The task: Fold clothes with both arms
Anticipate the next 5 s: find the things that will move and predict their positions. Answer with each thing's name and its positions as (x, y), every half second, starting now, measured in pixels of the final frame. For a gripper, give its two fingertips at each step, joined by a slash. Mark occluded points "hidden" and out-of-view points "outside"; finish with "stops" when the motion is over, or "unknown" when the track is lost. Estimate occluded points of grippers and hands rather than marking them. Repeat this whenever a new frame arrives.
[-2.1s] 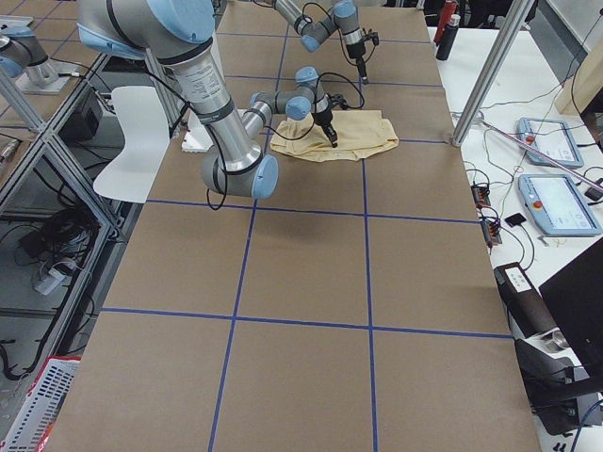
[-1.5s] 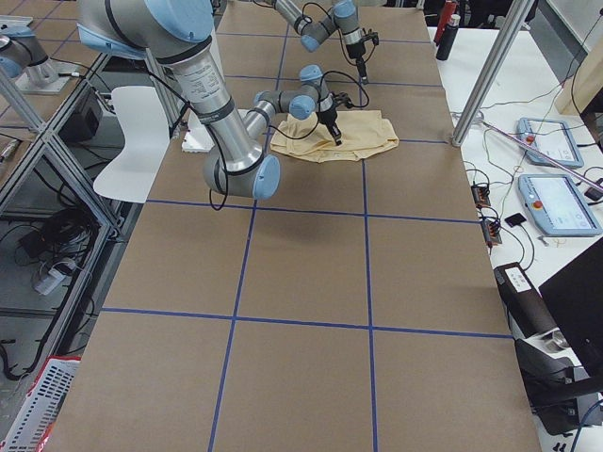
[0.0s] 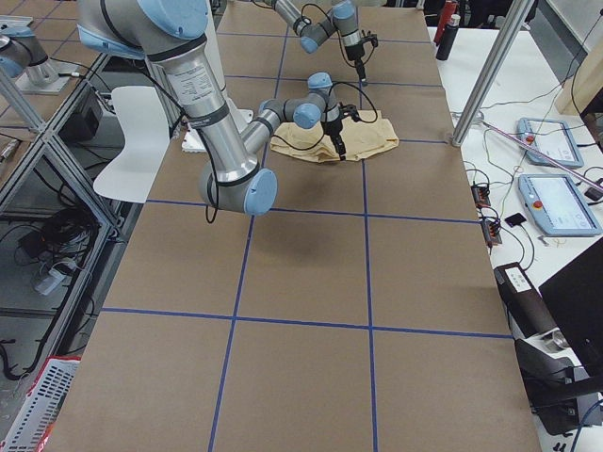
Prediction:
robot's right gripper: (340, 152)/(344, 159) (354, 138)/(361, 150) (368, 137)/(374, 148) (371, 140)/(378, 150) (371, 141)/(378, 152) (372, 144)/(379, 154) (380, 152)/(388, 162) (389, 160)/(398, 170) (380, 149)/(390, 160) (348, 135)/(353, 150) (323, 129)/(318, 146)

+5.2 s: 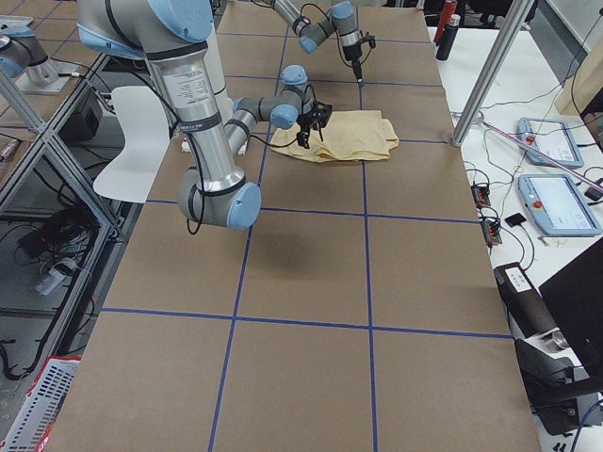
robot's right gripper: (316, 131)/(308, 148) (308, 141)/(299, 156) (300, 145)/(292, 158) (296, 147)/(289, 158) (293, 152)/(293, 153) (292, 151)/(291, 152) (287, 151)/(287, 152) (286, 149)/(283, 153) stops

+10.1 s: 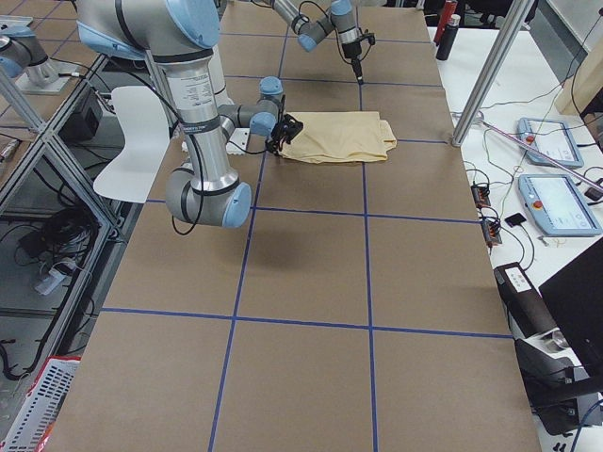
robot's left gripper: (360, 80)/(361, 86) (360, 80)/(361, 86) (360, 80)/(362, 86) (359, 81)/(361, 86) (335, 88)/(339, 90) (302, 99)/(309, 100) (291, 106)/(298, 107) (287, 111)/(294, 113) (286, 114)/(293, 116) stops
robot's right gripper: (288, 144)/(278, 155) (288, 144)/(277, 155) (286, 147)/(282, 151) (286, 149)/(285, 149) (288, 146)/(287, 146) stops

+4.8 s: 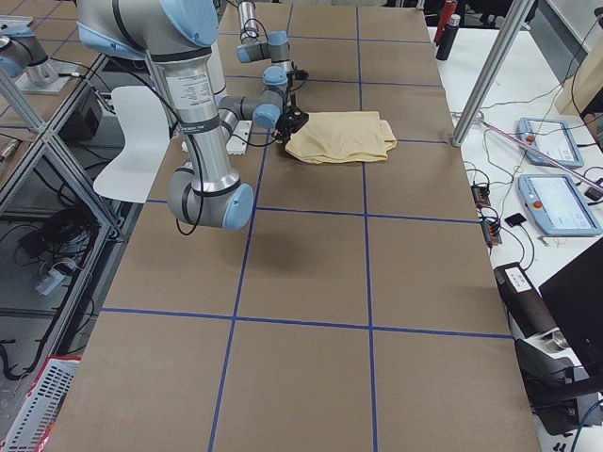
pale yellow shirt: (337, 137) (337, 137) (336, 137) (335, 137) (323, 136) (318, 134) (325, 134) (331, 133) (335, 133) stops
robot's left gripper: (286, 117)/(292, 119) (287, 118)/(291, 119) (289, 118)/(289, 118) (284, 116)/(285, 116) (269, 106)/(269, 106) (267, 103)/(267, 103) (292, 94)/(292, 94) (317, 83)/(317, 83) (331, 95)/(331, 95) (340, 98)/(341, 98) (348, 104)/(349, 104)
robot's right gripper: (289, 142)/(288, 142) (289, 143)/(288, 143) (288, 144)/(288, 144) (283, 145)/(282, 145) (266, 141)/(266, 141) (280, 135)/(279, 135) (309, 119)/(309, 120) (333, 118)/(333, 118) (348, 128)/(348, 128) (356, 137)/(356, 137) (358, 141)/(358, 141)

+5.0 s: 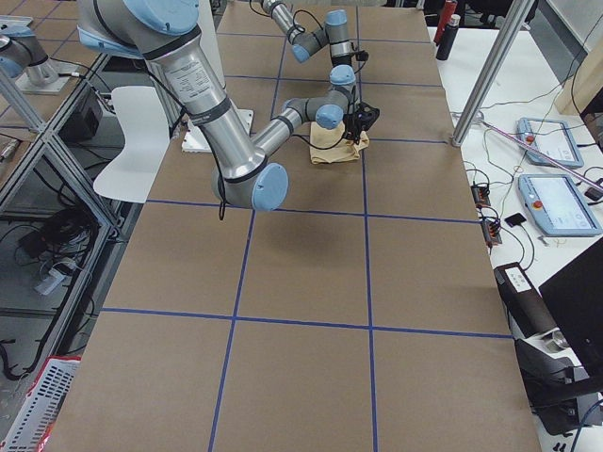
robot's left gripper: (348, 104)/(348, 104) (351, 106)/(351, 106) (352, 105)/(354, 106) (354, 97)/(362, 100) (359, 87)/(365, 89) (359, 79)/(364, 82) (360, 77)/(364, 80) (368, 67)/(370, 71) (384, 39)/(386, 46) (387, 15)/(385, 25) (379, 13)/(375, 23)
robot's right gripper: (358, 141)/(358, 141) (361, 139)/(361, 140) (365, 139)/(361, 143) (370, 130)/(359, 145) (359, 122)/(351, 139) (338, 127)/(336, 142) (337, 128)/(339, 141) (356, 130)/(360, 143) (378, 149)/(382, 164) (394, 180)/(400, 199) (393, 209)/(398, 232)

